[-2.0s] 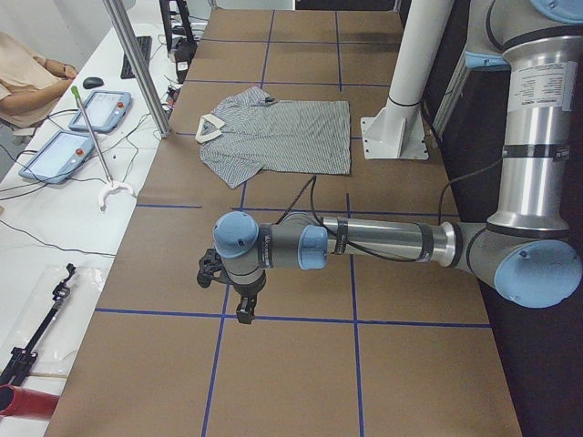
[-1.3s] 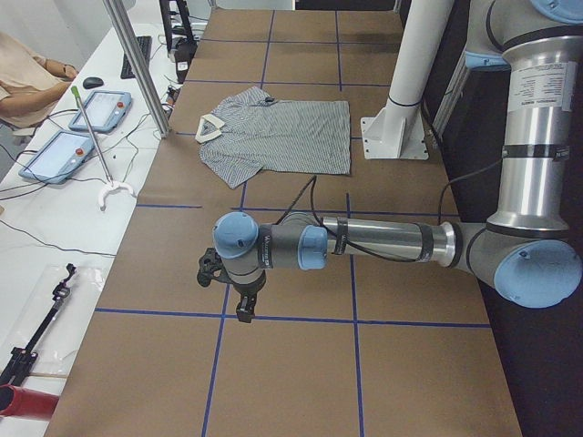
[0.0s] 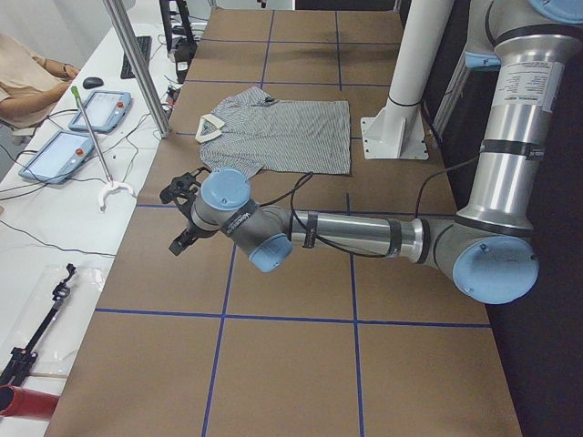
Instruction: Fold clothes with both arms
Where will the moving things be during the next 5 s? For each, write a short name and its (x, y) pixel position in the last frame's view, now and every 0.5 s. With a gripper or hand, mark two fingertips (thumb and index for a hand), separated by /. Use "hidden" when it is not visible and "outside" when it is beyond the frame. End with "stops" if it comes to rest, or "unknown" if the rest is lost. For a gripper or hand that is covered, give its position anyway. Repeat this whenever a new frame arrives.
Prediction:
robot's left gripper: (179, 248)/(205, 226) (193, 241)/(218, 222) stops
robot's right gripper: (264, 10)/(260, 5) (247, 44)/(248, 38) (249, 73)/(250, 68) (254, 86)/(255, 80) (255, 89)/(256, 83) (254, 90)/(255, 84) (254, 90)/(255, 85) (254, 91)/(255, 86) (254, 89)/(254, 88) (250, 88)/(250, 87) (243, 92)/(243, 92)

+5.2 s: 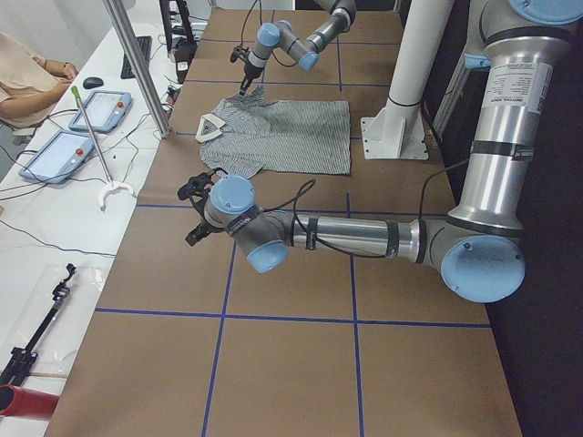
hand on the left: (70, 75)/(76, 71) (70, 74)/(75, 70) (69, 73)/(74, 69) (69, 72)/(74, 68) (68, 70)/(72, 67) (67, 68)/(73, 66) (65, 65)/(75, 65) (64, 60)/(73, 58) (62, 55)/(72, 52) stops
hand on the right: (72, 66)/(77, 72) (71, 65)/(76, 71) (71, 64)/(76, 71) (70, 64)/(75, 70) (69, 63)/(74, 69) (69, 62)/(75, 67) (69, 61)/(75, 65) (67, 58)/(73, 59) (65, 55)/(71, 54) stops
robot's left gripper: (196, 238)/(221, 219) (196, 239)/(221, 220) (196, 238)/(220, 219) (197, 222)/(217, 201) (205, 196)/(212, 182) (221, 181)/(224, 171) (228, 185)/(230, 175) (230, 190)/(232, 180) (231, 190)/(233, 181) (233, 182)/(233, 182) (231, 160)/(231, 159)
robot's right gripper: (241, 98)/(242, 97) (241, 112)/(241, 111) (237, 113)/(241, 102) (238, 83)/(239, 72) (250, 49)/(247, 40) (257, 39)/(253, 31) stops

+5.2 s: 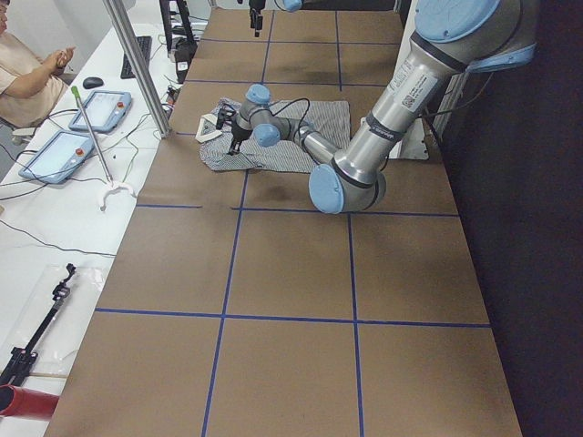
hand on the left: (62, 53)/(74, 48) (59, 48)/(68, 43) (58, 47)/(66, 41) (61, 50)/(70, 47) (63, 54)/(74, 53) (61, 60)/(70, 61) (57, 67)/(65, 69) stops
hand on the right: (66, 53)/(72, 51) (63, 52)/(69, 48) (63, 52)/(68, 49) (65, 55)/(71, 55) (67, 58)/(73, 62) (66, 59)/(73, 65) stops
robot's left gripper: (232, 152)/(232, 152) (242, 139)/(242, 138) (245, 136)/(247, 126) (253, 139)/(258, 123) (268, 143)/(273, 126) (306, 156)/(308, 138) (332, 171)/(331, 158) (341, 176)/(340, 165) (345, 175)/(345, 168) stops
robot's right gripper: (257, 39)/(253, 31) (257, 38)/(253, 30) (257, 39)/(254, 31) (266, 52)/(265, 45) (294, 77)/(295, 69) (323, 95)/(326, 88) (333, 100)/(335, 93) stops

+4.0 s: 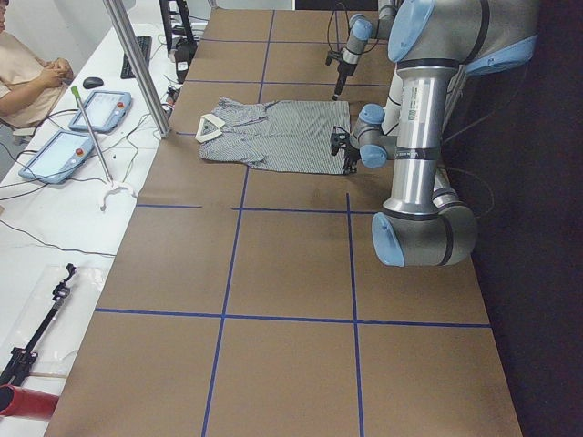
hand on the left: (56, 67)/(65, 69) (56, 67)/(65, 69) (56, 67)/(65, 70) (56, 67)/(66, 70) (56, 68)/(66, 71) (55, 67)/(65, 69) (49, 62)/(58, 63) (43, 57)/(51, 56) stops
robot's left gripper: (345, 174)/(345, 169) (345, 174)/(345, 169) (345, 171)/(345, 171) (346, 169)/(346, 169) (346, 167)/(346, 167) (346, 167)/(346, 166) (346, 166)/(346, 166) (346, 165)/(346, 165) (353, 148)/(353, 148) (359, 107)/(359, 107) (317, 109)/(317, 109)
robot's right gripper: (334, 101)/(336, 93) (335, 101)/(337, 93) (337, 102)/(338, 94) (341, 104)/(343, 98) (342, 104)/(343, 99) (341, 106)/(343, 100) (342, 105)/(344, 102) (343, 102)/(343, 102) (350, 80)/(350, 80) (355, 55)/(356, 54) (333, 51)/(333, 51)

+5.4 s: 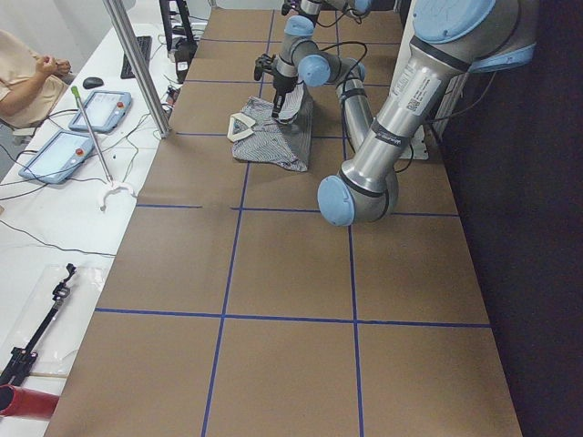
hand on the left: (46, 59)/(54, 58) (51, 64)/(61, 65) (57, 69)/(68, 71) (60, 71)/(71, 75) stops
robot's left gripper: (277, 116)/(277, 116) (250, 130)/(250, 130) (239, 148)/(239, 148) (241, 158)/(241, 158) (241, 159)/(241, 159) (241, 160)/(242, 157) (249, 160)/(254, 146) (279, 167)/(284, 149) (298, 171)/(300, 161) stops
robot's right gripper: (300, 55)/(300, 55) (268, 72)/(268, 72) (250, 89)/(250, 89) (247, 90)/(248, 90) (247, 89)/(247, 89) (248, 90)/(249, 90) (247, 87)/(249, 79) (252, 79)/(253, 68) stops

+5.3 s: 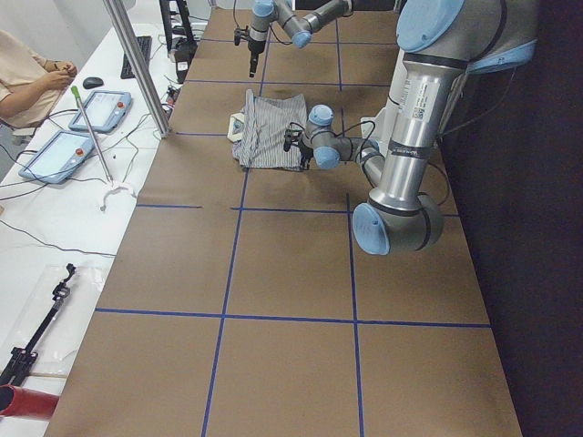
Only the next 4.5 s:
striped polo shirt: (270, 132) (265, 137) (260, 141) (255, 146) (249, 152) (242, 157) stops
robot's left gripper: (302, 169)/(302, 166) (295, 168)/(295, 167) (260, 180)/(261, 180) (214, 184)/(214, 184) (194, 197)/(195, 196) (193, 202)/(201, 190) (194, 204)/(206, 188) stops
robot's right gripper: (252, 78)/(253, 67) (252, 78)/(253, 67) (252, 78)/(253, 67) (252, 78)/(254, 67) (254, 79)/(256, 68) (250, 96)/(255, 88) (237, 123)/(243, 119) (238, 129)/(243, 125) stops

